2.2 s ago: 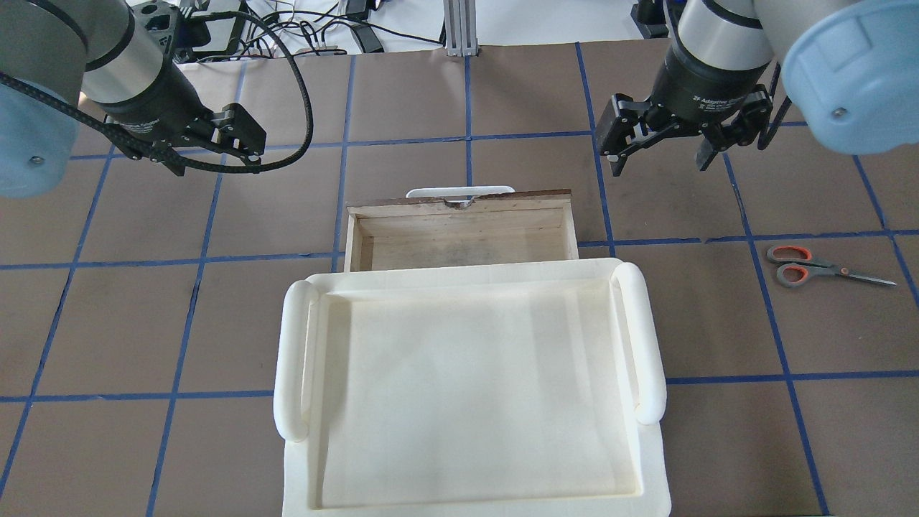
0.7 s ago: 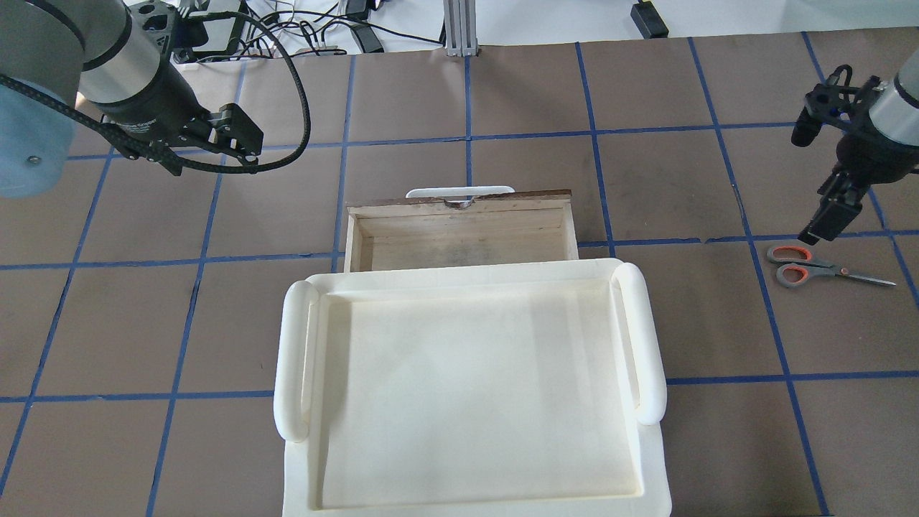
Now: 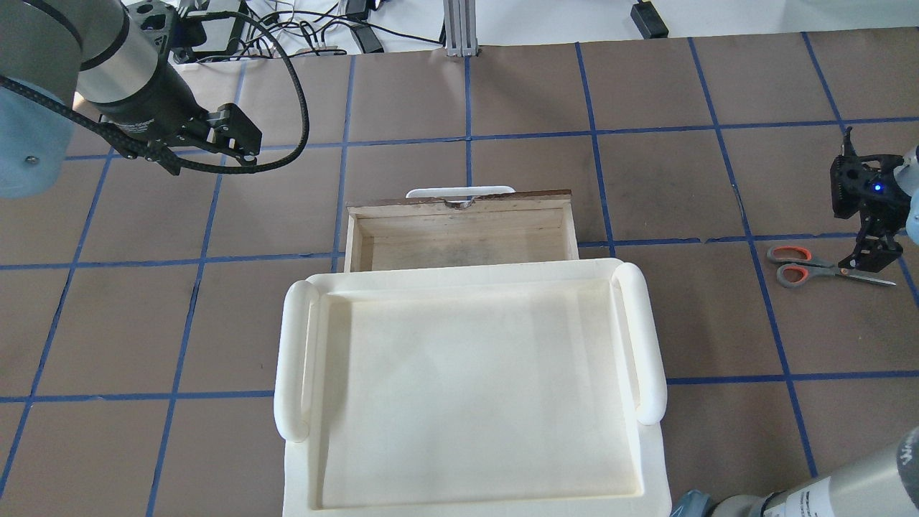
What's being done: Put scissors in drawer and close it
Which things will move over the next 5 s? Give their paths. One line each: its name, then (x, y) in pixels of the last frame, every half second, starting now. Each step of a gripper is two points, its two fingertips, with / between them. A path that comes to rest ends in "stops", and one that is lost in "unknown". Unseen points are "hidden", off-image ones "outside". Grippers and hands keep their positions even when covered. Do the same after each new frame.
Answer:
orange-handled scissors: (823, 269) (823, 269) (823, 269) (827, 264) (837, 242) (850, 204) (860, 164) (779, 93) (653, 74) (533, 131) (459, 189)
robot's right gripper: (851, 262)/(848, 216) (832, 275)/(829, 231) (828, 282)/(825, 242) (829, 278)/(828, 251) (832, 262)/(832, 257) (842, 250)/(842, 246) (857, 180)/(858, 175) (782, 107)/(783, 101) (653, 96)/(655, 91) (535, 154)/(537, 148) (466, 209)/(468, 203)

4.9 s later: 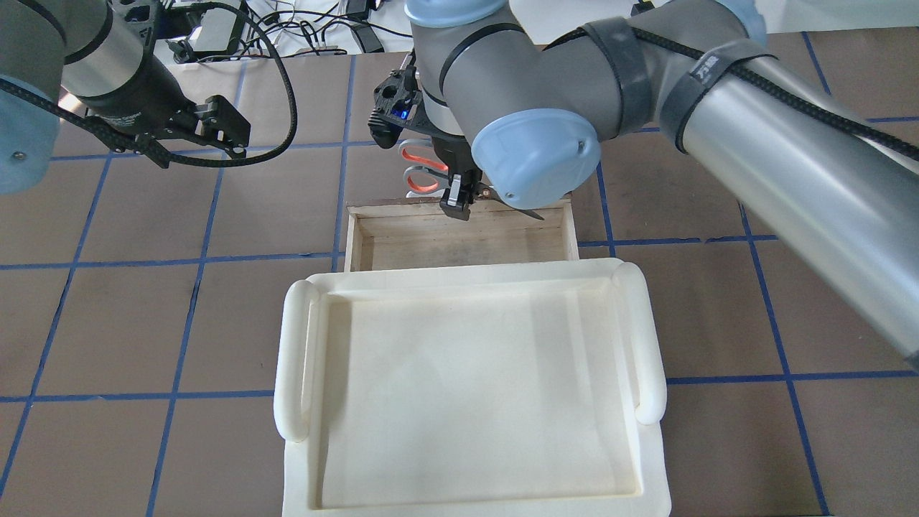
orange-handled scissors: (461, 182) (450, 213) (449, 224) (448, 234) (449, 239) (449, 242) (449, 245) (447, 260) stops
robot's right gripper: (474, 200)/(477, 194) (461, 236)/(462, 230) (460, 243)/(461, 238) (460, 247)/(461, 241) (460, 250)/(461, 245) (460, 253)/(461, 248) (459, 266)/(463, 242) (456, 271)/(463, 227) (452, 245)/(461, 199) (550, 178)/(567, 134) (712, 137)/(732, 96)

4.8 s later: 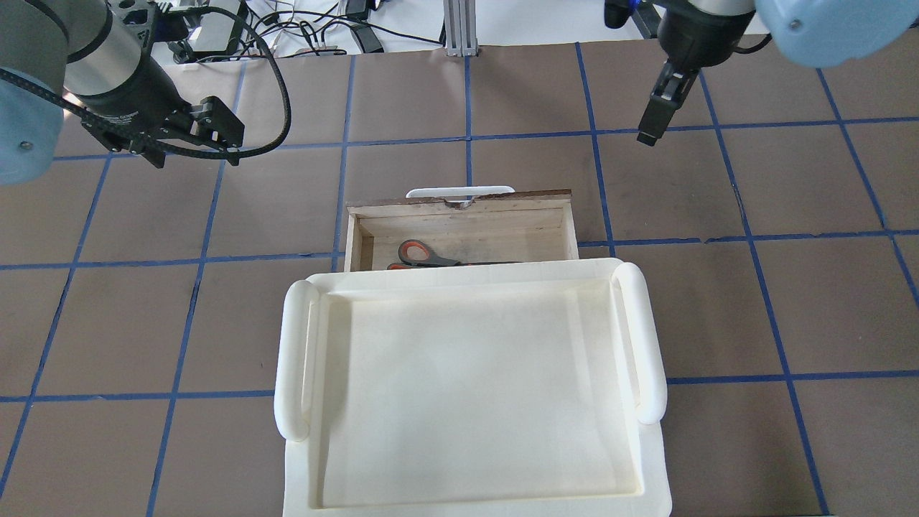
robot's left gripper: (166, 162)/(235, 159) (179, 155)/(245, 151) (238, 117)/(302, 110) (320, 126)/(377, 117) (382, 158)/(433, 146) (401, 187)/(450, 174) (397, 195)/(448, 183) (396, 197)/(448, 185) (394, 201)/(447, 189) (389, 210)/(444, 198) (383, 220)/(439, 208)
robot's right gripper: (642, 143)/(663, 102) (735, 154)/(760, 116) (731, 151)/(784, 132) (695, 149)/(759, 138) (678, 138)/(745, 133) (658, 126)/(735, 131) (654, 131)/(731, 135) stops

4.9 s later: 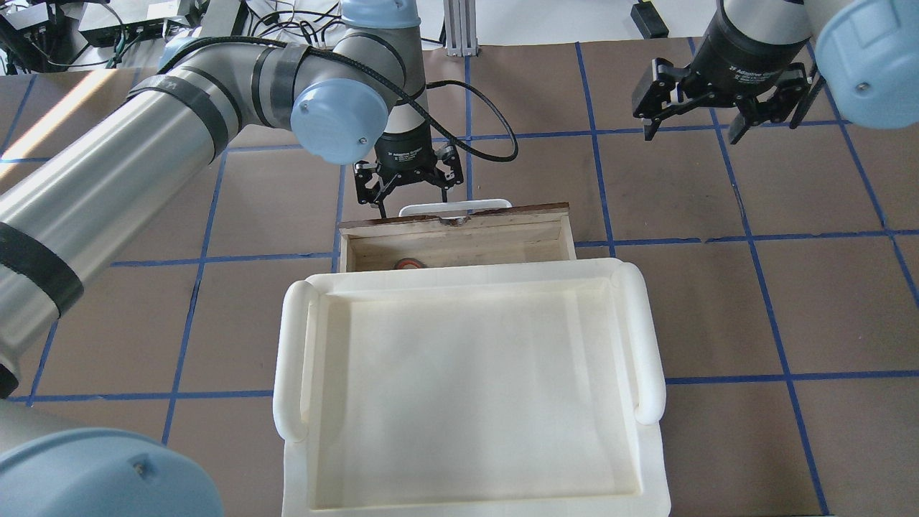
wooden drawer with white handle: (457, 254) (457, 269) (457, 283) (459, 298) hidden hidden hidden hidden hidden hidden hidden
robot's left gripper: (384, 217)/(440, 206) (379, 229)/(436, 218) (379, 242)/(436, 231) (379, 259)/(437, 248) (382, 273)/(441, 264) (378, 281)/(439, 273) (376, 284)/(437, 277) (378, 273)/(438, 265) (363, 189)/(422, 176) (271, 114)/(331, 104) (192, 90)/(258, 80)
robot's right gripper: (651, 134)/(729, 138) (651, 134)/(728, 138) (649, 136)/(726, 139) (649, 136)/(726, 140) (648, 136)/(725, 140) (647, 142)/(724, 146) (651, 144)/(728, 147) (658, 146)/(735, 148) stops

